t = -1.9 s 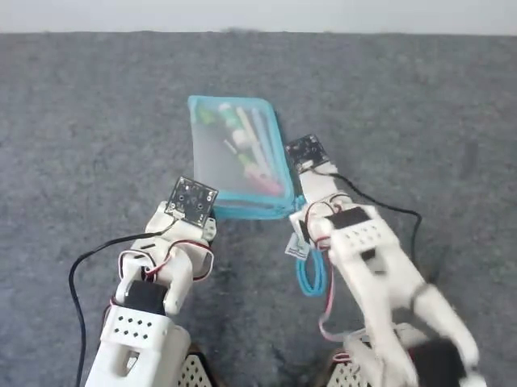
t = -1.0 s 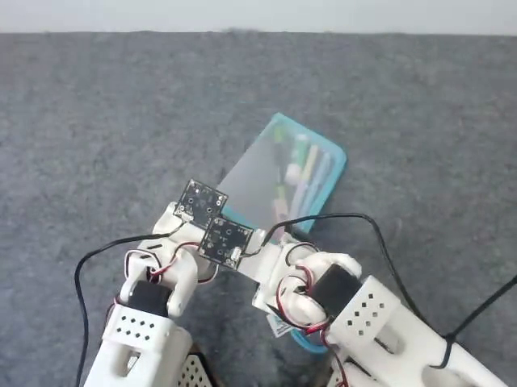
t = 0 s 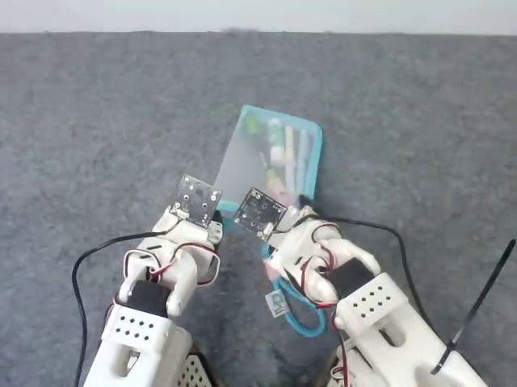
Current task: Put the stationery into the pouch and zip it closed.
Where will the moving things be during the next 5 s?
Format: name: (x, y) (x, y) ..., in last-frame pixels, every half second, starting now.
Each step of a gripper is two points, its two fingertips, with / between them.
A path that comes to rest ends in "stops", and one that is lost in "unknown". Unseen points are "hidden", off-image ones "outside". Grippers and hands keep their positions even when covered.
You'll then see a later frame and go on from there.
blue-trimmed mesh pouch: (267, 176) (267, 175) (268, 151) (269, 141) (268, 144) (265, 154) (266, 156) (280, 139) (274, 150) (272, 153) (271, 153)
left gripper: (213, 206)/(219, 207) (212, 206)/(218, 207) (199, 194)/(226, 200) (217, 204)/(254, 219) (233, 210)/(271, 229) (234, 207)/(255, 218) (233, 208)/(240, 211) (246, 217)/(267, 231) (249, 215)/(275, 231) (243, 210)/(264, 222) (235, 205)/(249, 212)
right gripper: (260, 227)/(302, 195) (267, 219)/(288, 205) (277, 186)/(286, 179) (280, 171)/(286, 166) (278, 172)/(285, 167) (274, 185)/(281, 180) (275, 191)/(281, 186) (293, 175)/(299, 171) (284, 182)/(290, 177) stops

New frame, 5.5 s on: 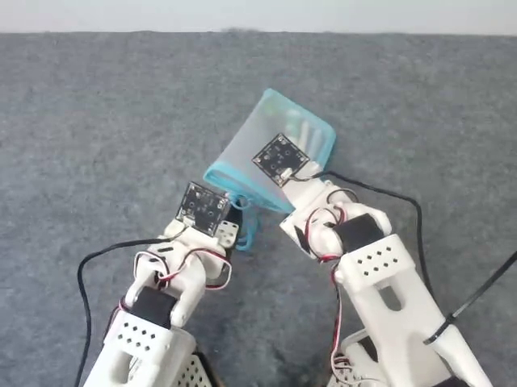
blue-trimmed mesh pouch: (271, 153) (270, 152) (268, 151) (267, 150) (268, 150) (269, 150) (272, 148) (279, 145) (286, 141) (289, 144) (290, 149)
left gripper: (227, 200)/(234, 202) (221, 197)/(228, 199) (215, 195)/(222, 196) (209, 192)/(216, 193) (212, 192)/(218, 194) (214, 193)/(220, 194) (215, 193)/(221, 195) (217, 194)/(224, 196) (219, 194)/(226, 197) (217, 195)/(241, 203) (213, 197)/(259, 211)
right gripper: (287, 185)/(293, 181) (307, 178)/(319, 173) (328, 171)/(344, 166) (348, 164)/(370, 158) (298, 197)/(327, 181) (266, 213)/(299, 190) (272, 201)/(301, 182) (293, 190)/(312, 178) (314, 179)/(323, 173) (319, 179)/(325, 175) (319, 183)/(325, 179)

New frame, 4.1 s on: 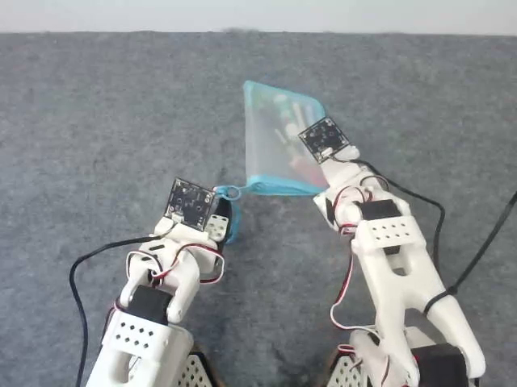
blue-trimmed mesh pouch: (288, 140) (289, 145) (291, 150) (291, 153) (290, 158) stops
left gripper: (220, 194)/(226, 197) (216, 196)/(244, 204) (212, 197)/(262, 212) (209, 195)/(263, 212) (192, 181)/(246, 195) (187, 170)/(242, 184) (190, 181)/(242, 194) (191, 190)/(242, 204) (191, 194)/(242, 210) (139, 202)/(200, 200) (137, 202)/(199, 200)
right gripper: (318, 177)/(325, 173) (319, 180)/(325, 176) (319, 184)/(325, 180) (320, 186)/(327, 181) (325, 190)/(335, 181) (326, 185)/(339, 179) (331, 183)/(342, 179) (360, 212)/(372, 208) (364, 220)/(375, 217) (369, 227)/(380, 223) (368, 232)/(379, 229)

